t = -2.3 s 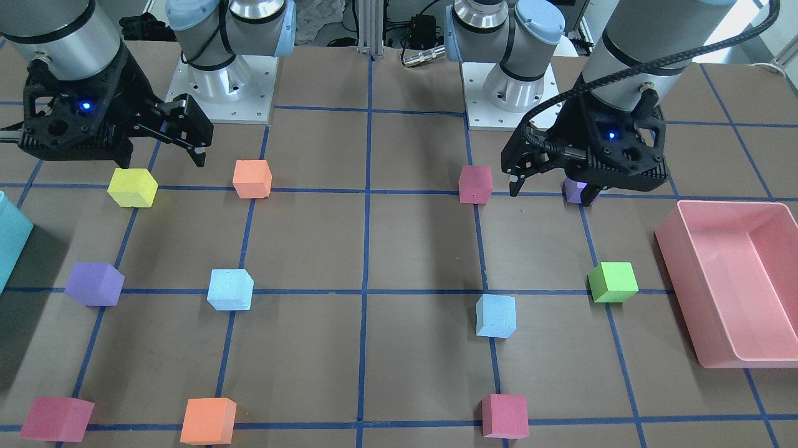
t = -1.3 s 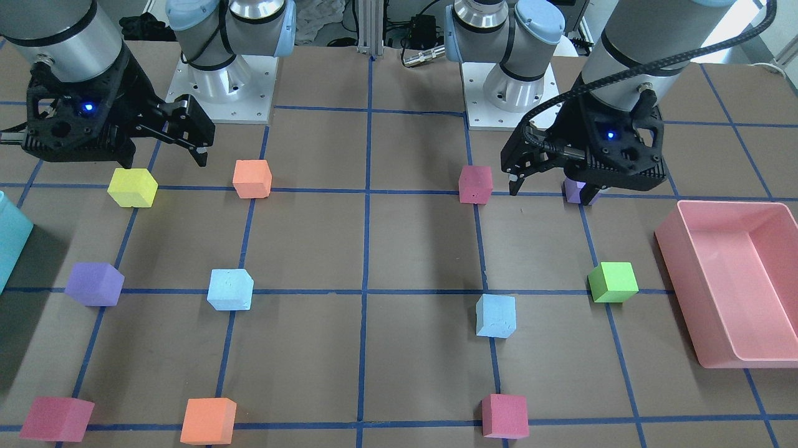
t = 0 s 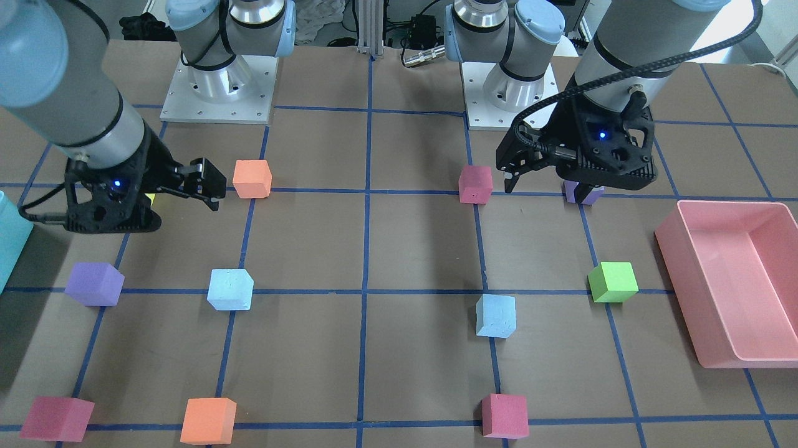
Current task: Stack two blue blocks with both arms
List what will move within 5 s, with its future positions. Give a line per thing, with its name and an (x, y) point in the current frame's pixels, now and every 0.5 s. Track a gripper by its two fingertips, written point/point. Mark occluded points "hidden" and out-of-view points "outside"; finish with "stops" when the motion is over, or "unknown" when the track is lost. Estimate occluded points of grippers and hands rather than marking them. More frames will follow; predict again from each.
light blue block: (231, 289) (231, 289) (231, 289) (231, 289) (241, 285) (272, 272) (304, 259) (328, 244) (344, 225) (359, 206) (360, 205)
light blue block: (496, 316) (496, 316) (496, 316) (496, 316) (496, 316) (496, 316) (496, 316) (497, 317) (497, 318) (497, 319) (481, 310)
robot's left gripper: (573, 199)/(509, 190) (565, 215)/(504, 206) (543, 240)/(489, 232) (524, 273)/(476, 266) (518, 295)/(472, 290) (518, 312)/(472, 307) (519, 317)/(478, 313) (513, 320)/(487, 317) stops
robot's right gripper: (214, 204)/(152, 206) (231, 250)/(176, 256) (243, 266)/(193, 273) (249, 275)/(201, 282) (251, 286)/(205, 292) (246, 290)/(217, 292) (293, 271)/(267, 268) (360, 230)/(336, 227) (374, 211)/(351, 209) (374, 204)/(349, 203) (381, 205)/(340, 202)

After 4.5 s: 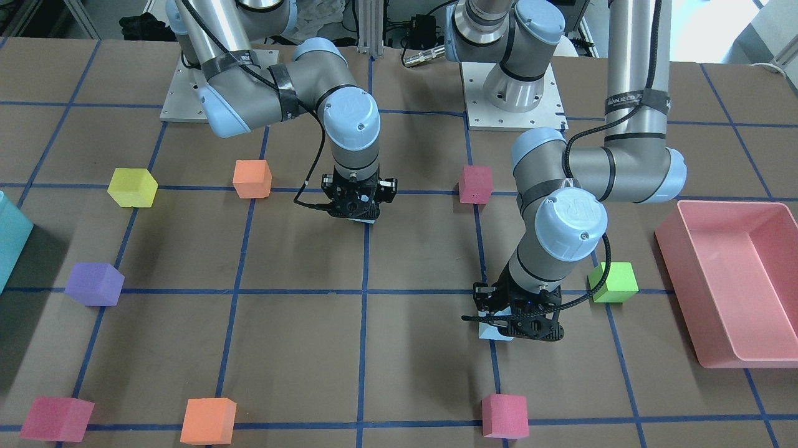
light blue block: (497, 319) (480, 310) (462, 301) (428, 271) (399, 241) (379, 215) (365, 197) (363, 193) (361, 189) stops
robot's left gripper: (511, 319)/(490, 317) (510, 317)/(488, 315) (479, 302)/(457, 299) (447, 273)/(425, 270) (398, 227)/(376, 224) (385, 200)/(364, 197) (374, 194)/(353, 192) (371, 189)/(351, 188) stops
robot's right gripper: (374, 204)/(348, 202) (381, 206)/(340, 203) (353, 225)/(307, 222) (271, 241)/(218, 237) (228, 215)/(170, 209) (209, 196)/(144, 189) (215, 193)/(151, 188) (213, 182)/(149, 176) (213, 176)/(149, 169) stops

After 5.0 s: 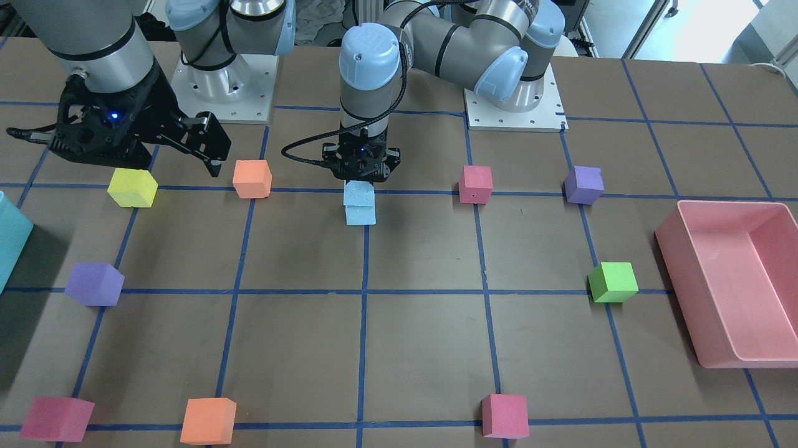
robot's left gripper: (369, 185)/(349, 183) (369, 187)/(349, 185) (369, 188)/(350, 186) (381, 185)/(337, 182) (384, 185)/(338, 181) (431, 190)/(382, 182) (510, 154)/(453, 146) (550, 147)/(485, 141) (551, 173)/(486, 168) (549, 167)/(485, 161) (551, 164)/(486, 159)

